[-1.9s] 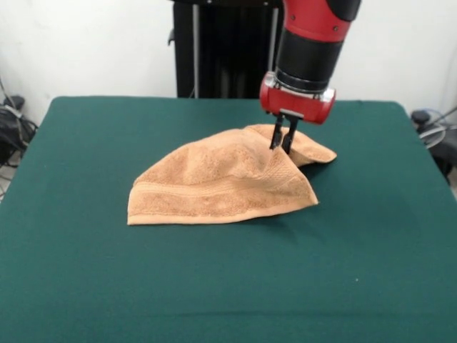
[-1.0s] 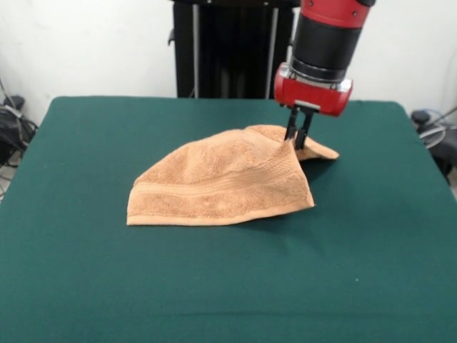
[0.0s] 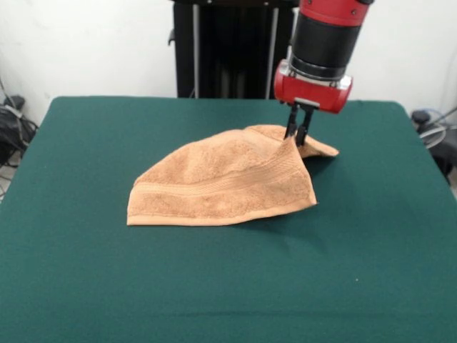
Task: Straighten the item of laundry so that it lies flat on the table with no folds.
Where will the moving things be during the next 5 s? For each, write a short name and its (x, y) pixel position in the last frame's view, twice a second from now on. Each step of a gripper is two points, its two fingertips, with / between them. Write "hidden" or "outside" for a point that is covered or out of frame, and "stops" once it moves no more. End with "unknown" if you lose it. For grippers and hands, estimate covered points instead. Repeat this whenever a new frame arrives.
gripper: (297, 144)/(297, 144) (299, 140)/(299, 140) (301, 129)/(301, 129) (292, 125)/(292, 125) (293, 128)/(293, 128) (299, 132)/(289, 129) (308, 135)/(282, 128) (304, 135)/(278, 128) (290, 139)/(264, 131) (271, 156)/(247, 148) (262, 164)/(239, 156)

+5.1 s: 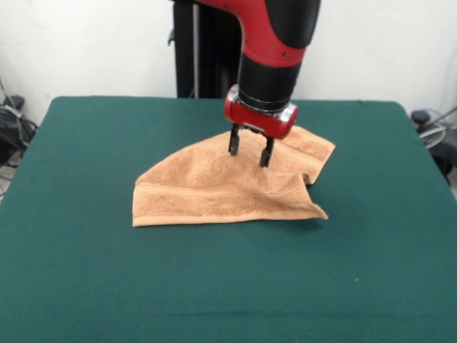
gripper: (262, 165)/(239, 156) (263, 166)/(240, 157) (264, 166)/(242, 158) (268, 167)/(245, 159) (269, 167)/(246, 160) (277, 153)/(254, 146) (282, 136)/(259, 130) (254, 138)/(231, 131) (236, 141)/(215, 134) (235, 142)/(214, 135) (240, 143)/(218, 137)

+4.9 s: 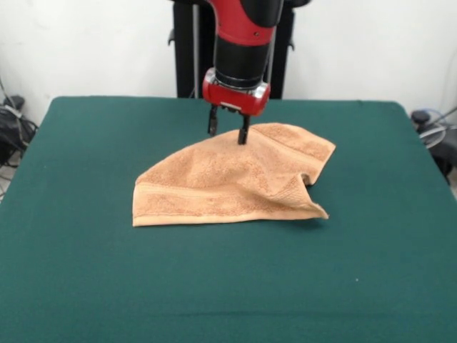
gripper: (240, 143)/(218, 137) (240, 143)/(218, 137) (237, 143)/(215, 137) (233, 150)/(212, 144) (232, 152)/(211, 146) (232, 149)/(210, 143) (227, 144)/(204, 138) (219, 139)/(196, 132) (216, 137)/(194, 131) (219, 139)/(198, 132) (220, 139)/(199, 133)

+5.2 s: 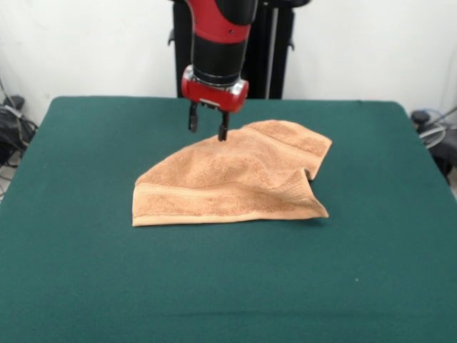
orange towel: (233, 177) (233, 177) (233, 177) (233, 177) (233, 177) (234, 177) (234, 177) (235, 177) (237, 177) (241, 178) (246, 181)
gripper: (220, 139)/(199, 133) (220, 140)/(198, 134) (220, 147)/(199, 141) (220, 152)/(199, 146) (220, 152)/(199, 146) (220, 154)/(204, 150) (213, 153)/(213, 153) (215, 154)/(215, 154) (219, 155)/(219, 155) (227, 156)/(227, 156) (230, 156)/(230, 156)

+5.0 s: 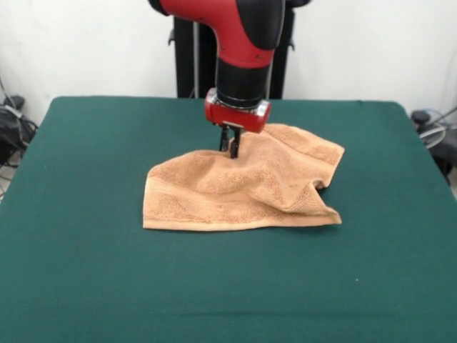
orange towel: (246, 181) (247, 185) (249, 188) (255, 189) (259, 188) (255, 186) (255, 184) (255, 184) (253, 182) (256, 175) (258, 169)
gripper: (231, 156)/(231, 156) (229, 156)/(229, 156) (230, 156)/(230, 156) (241, 156)/(241, 156) (246, 148)/(246, 148) (240, 140)/(240, 140) (242, 136)/(242, 136) (247, 136)/(247, 136) (244, 132)/(244, 132) (256, 121)/(256, 121) (260, 113)/(260, 113)

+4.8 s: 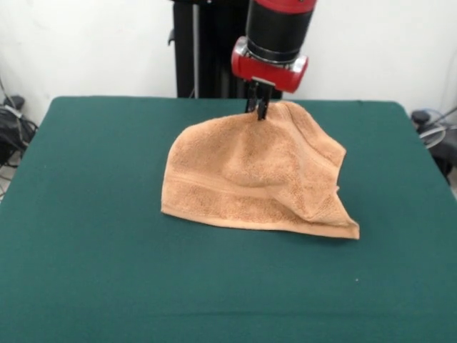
orange towel: (258, 171) (258, 168) (256, 168) (252, 166) (253, 163) (253, 163) (251, 165) (245, 176) stops
gripper: (257, 118)/(257, 118) (261, 113)/(261, 113) (256, 113)/(256, 113) (250, 109)/(250, 109) (253, 105)/(253, 105) (254, 103)/(254, 103) (256, 104)/(251, 102) (267, 103)/(241, 95) (264, 105)/(238, 97) (249, 126)/(226, 118) (245, 146)/(223, 138)

